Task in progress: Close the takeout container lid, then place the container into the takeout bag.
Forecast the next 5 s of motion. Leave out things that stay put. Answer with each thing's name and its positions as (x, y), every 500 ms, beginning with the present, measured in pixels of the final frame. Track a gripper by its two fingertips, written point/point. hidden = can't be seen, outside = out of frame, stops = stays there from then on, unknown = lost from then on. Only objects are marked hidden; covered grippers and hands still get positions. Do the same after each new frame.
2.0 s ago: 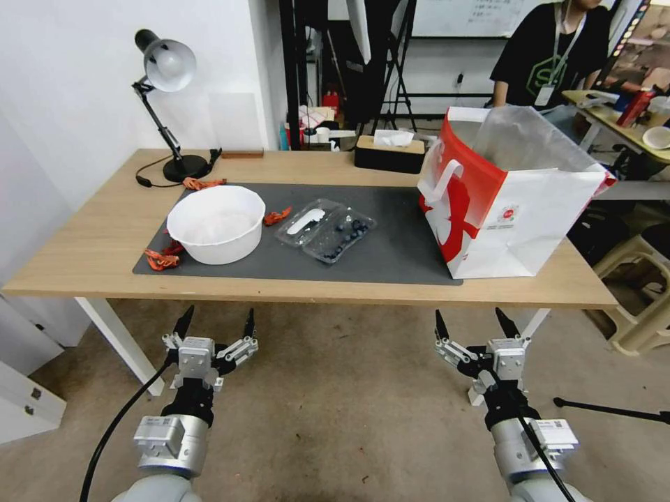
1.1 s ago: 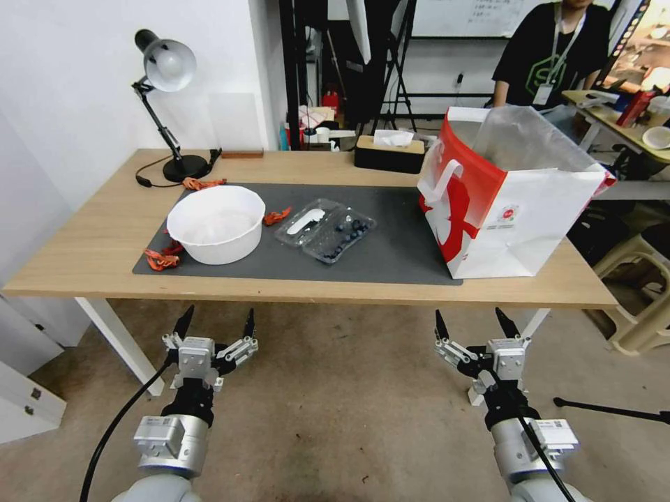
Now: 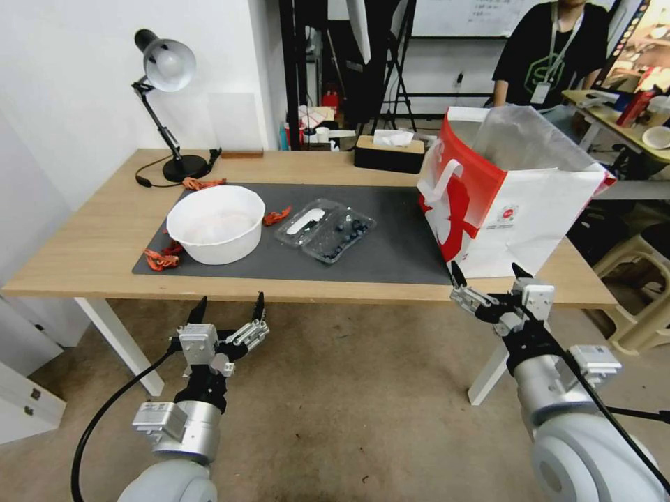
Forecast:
robot's left gripper: (209, 299)/(262, 295) (206, 301)/(259, 296) (198, 307)/(250, 300) (194, 308)/(246, 300) (191, 308)/(243, 300) (190, 306)/(242, 298) (192, 305)/(243, 297) stops
robot's right gripper: (513, 265)/(454, 263) (464, 253)/(415, 252) (398, 245)/(356, 244) (377, 242)/(335, 243) (369, 248)/(328, 249) (372, 251)/(331, 253) (383, 253)/(342, 254) (396, 252)/(356, 252) (408, 250)/(367, 250) (414, 233)/(371, 231) (453, 212)/(398, 217)

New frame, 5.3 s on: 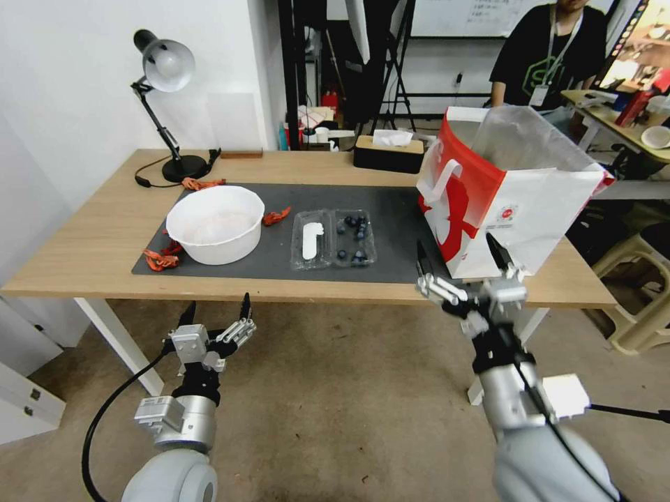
clear plastic blueberry container: (334, 238) (334, 238) (334, 238) (334, 238) (334, 238) (334, 238) (334, 238) (333, 238) (341, 236) (350, 233) (351, 231)
robot's left gripper: (197, 303)/(248, 295) (198, 304)/(249, 296) (204, 298)/(254, 290) (259, 292)/(282, 269) (305, 285)/(312, 249) (323, 274)/(331, 237) (325, 273)/(334, 236) (311, 266)/(323, 232) (311, 244)/(333, 219) (330, 225)/(352, 199) (351, 228)/(367, 198)
robot's right gripper: (487, 235)/(420, 244) (479, 294)/(414, 300) (472, 300)/(409, 305) (458, 298)/(398, 303) (461, 304)/(402, 308) (463, 307)/(405, 310) (467, 307)/(408, 309) stops

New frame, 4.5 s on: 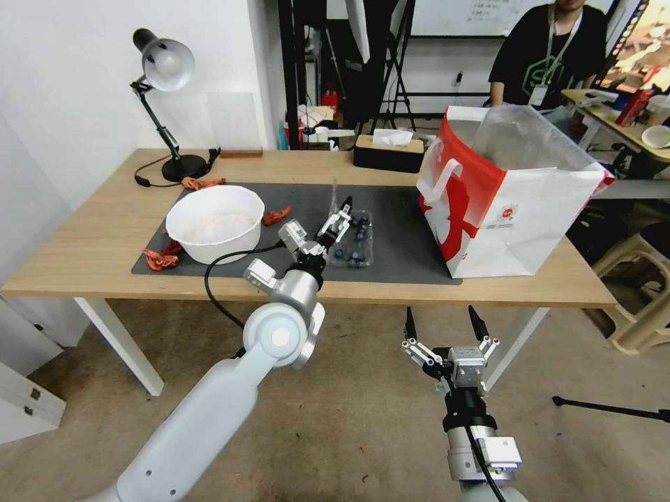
robot's left gripper: (330, 225)/(352, 199) (351, 228)/(367, 198) (358, 235)/(366, 218) (364, 241)/(364, 241) (364, 247)/(364, 246) (362, 246)/(362, 246) (362, 246)/(362, 246) (362, 246)/(362, 246) (361, 245)/(361, 245) (340, 236)/(340, 236) (279, 230)/(298, 228)
robot's right gripper: (468, 307)/(409, 309) (470, 309)/(411, 311) (470, 308)/(411, 310) (472, 302)/(412, 303) (465, 285)/(411, 283) (435, 255)/(393, 246) (401, 242)/(366, 228) (386, 244)/(359, 232) (371, 241)/(361, 236) (366, 240)/(366, 240) (365, 240)/(365, 240)

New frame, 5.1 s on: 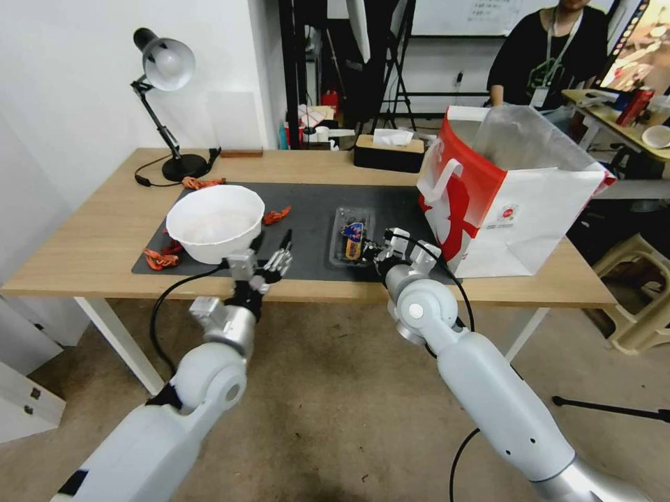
clear plastic blueberry container: (353, 237) (351, 237) (362, 238) (364, 227) (392, 169) (485, 94) hidden hidden hidden hidden hidden
robot's left gripper: (262, 234)/(289, 234) (209, 255)/(256, 254) (202, 286)/(249, 286) (197, 301)/(244, 300) stops
robot's right gripper: (366, 240)/(365, 240) (365, 239)/(365, 239) (376, 241)/(376, 241) (376, 232)/(376, 232) (404, 159)/(404, 159) (528, 92)/(527, 92) (549, 125)/(537, 117) (548, 87)/(515, 66) (469, 160)/(413, 178) (480, 243)/(421, 253) (475, 303)/(420, 307)

